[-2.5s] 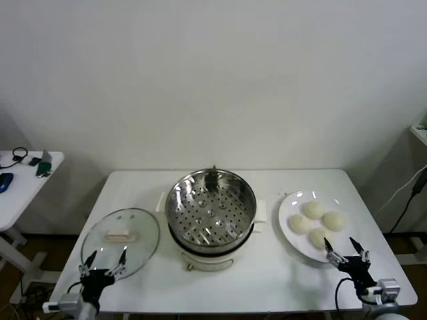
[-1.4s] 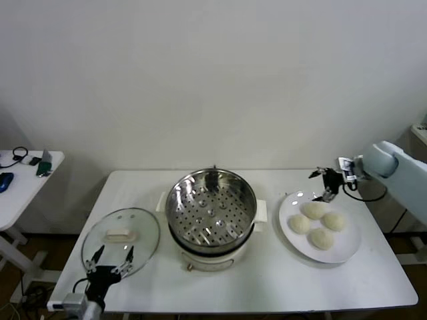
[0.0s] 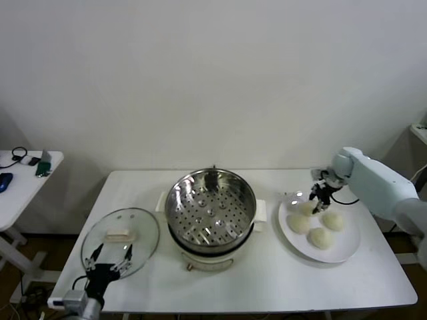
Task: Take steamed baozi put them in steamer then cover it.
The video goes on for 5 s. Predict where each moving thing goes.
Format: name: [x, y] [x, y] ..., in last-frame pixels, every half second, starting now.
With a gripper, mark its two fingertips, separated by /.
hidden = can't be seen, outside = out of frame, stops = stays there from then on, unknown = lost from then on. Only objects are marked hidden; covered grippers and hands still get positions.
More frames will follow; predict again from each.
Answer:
white steamed baozi: [309, 208] [264, 196] [220, 183] [213, 191] stops
white steamed baozi: [299, 224] [299, 224] [299, 224] [299, 224] [299, 224] [299, 224] [299, 224] [299, 224] [284, 200] [266, 171] [224, 176]
robot's right gripper: [307, 196]/[311, 208] [251, 146]/[262, 159] [210, 185]/[227, 190] [204, 190]/[220, 192] [205, 173]/[229, 181] [286, 164]/[301, 186] [307, 207]/[314, 230] [300, 213]/[304, 235] [296, 214]/[298, 228] [278, 164]/[281, 180] [211, 166]/[216, 183]

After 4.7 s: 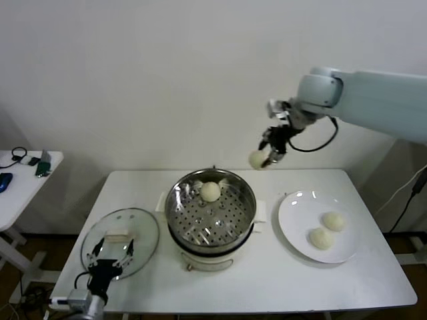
white steamed baozi: [259, 159] [202, 187] [191, 207] stops
white steamed baozi: [322, 238] [322, 238] [322, 238] [322, 238] [322, 238] [322, 238] [321, 238] [319, 232] [297, 207] [250, 180] [217, 217]
robot's right gripper: [250, 151]/[253, 168] [198, 183]/[204, 200] [189, 197]/[195, 213] [189, 190]/[198, 213] [279, 177]/[291, 200] [322, 215]/[333, 239] [321, 227]/[329, 248] [315, 228]/[321, 245] [303, 191]/[313, 208] [236, 173]/[254, 186] [205, 216]/[226, 221]

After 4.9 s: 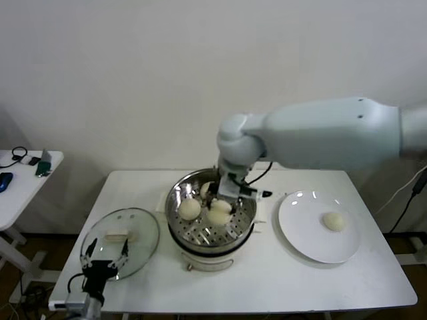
white steamed baozi: [220, 213] [207, 232] stops
white steamed baozi: [334, 221] [334, 221] [334, 221] [334, 221] [334, 221] [334, 221] [334, 221] [303, 189] [252, 183] [230, 206] [228, 211]
robot's left gripper: [93, 244]/[122, 244] [93, 246]/[122, 246] [92, 246]/[122, 246] [97, 242]/[127, 243] [98, 250]/[127, 250] [97, 253]/[127, 254] [98, 252]/[128, 253] [100, 249]/[129, 250] [97, 247]/[127, 248] stops
robot's right gripper: [209, 210]/[230, 216] [197, 230]/[218, 233] [206, 202]/[234, 209] [304, 171]/[324, 191] [335, 198]/[348, 219] [329, 208]/[339, 229] [330, 214]/[337, 229] [306, 175]/[313, 191] [242, 174]/[250, 191] [226, 201]/[235, 217] [225, 201]/[237, 221]

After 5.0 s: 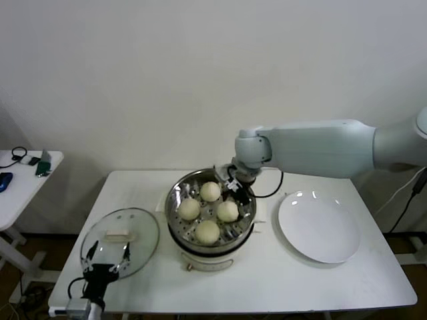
glass lid with white handle: [120, 243] [120, 243] [120, 243] [120, 243] [120, 243] [120, 243] [120, 243] [120, 243] [120, 243] [118, 244] [110, 230]
robot's left gripper: [94, 247]/[124, 248] [91, 244]/[122, 245] [93, 237]/[123, 237] [93, 229]/[123, 232] [82, 223]/[112, 232] [85, 227]/[104, 240] [98, 232]/[108, 244] [103, 228]/[110, 241] [104, 225]/[111, 238] [109, 228]/[112, 234] [105, 229]/[106, 230]
robot's right gripper: [225, 201]/[237, 221] [221, 180]/[232, 204] [243, 124]/[231, 146] [312, 136]/[291, 148] [334, 206]/[311, 212] [326, 240]/[302, 243] [321, 250]/[296, 252] [320, 256]/[295, 257] [319, 259]/[294, 259] [318, 256]/[294, 257] [319, 252]/[294, 254]

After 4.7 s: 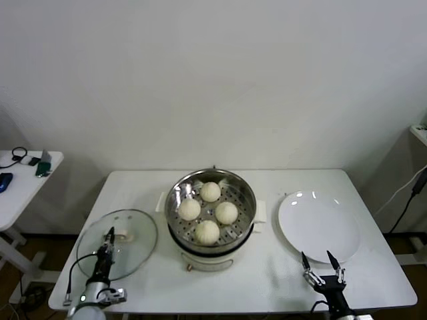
glass lid with white handle: [117, 245] [105, 219] [105, 199] [152, 200] [199, 201] [216, 203] [212, 205] [211, 206] stops
robot's left gripper: [109, 231]/[111, 234] [95, 222]/[96, 223] [78, 184]/[80, 186] [132, 174]/[133, 176] [186, 180]/[186, 181] [208, 185]/[208, 186] [203, 187]/[203, 188] [201, 187]/[201, 188] [202, 190]/[202, 192] [200, 189]/[201, 198] [190, 183]/[201, 202]
robot's right gripper: [319, 254]/[294, 255] [319, 250]/[294, 253] [319, 246]/[294, 249] [318, 244]/[293, 247] [322, 243]/[297, 246] [324, 245]/[298, 248] [325, 245]/[300, 248] [325, 244]/[300, 248] [324, 244]/[299, 247] [324, 244]/[299, 247] [326, 243]/[301, 244]

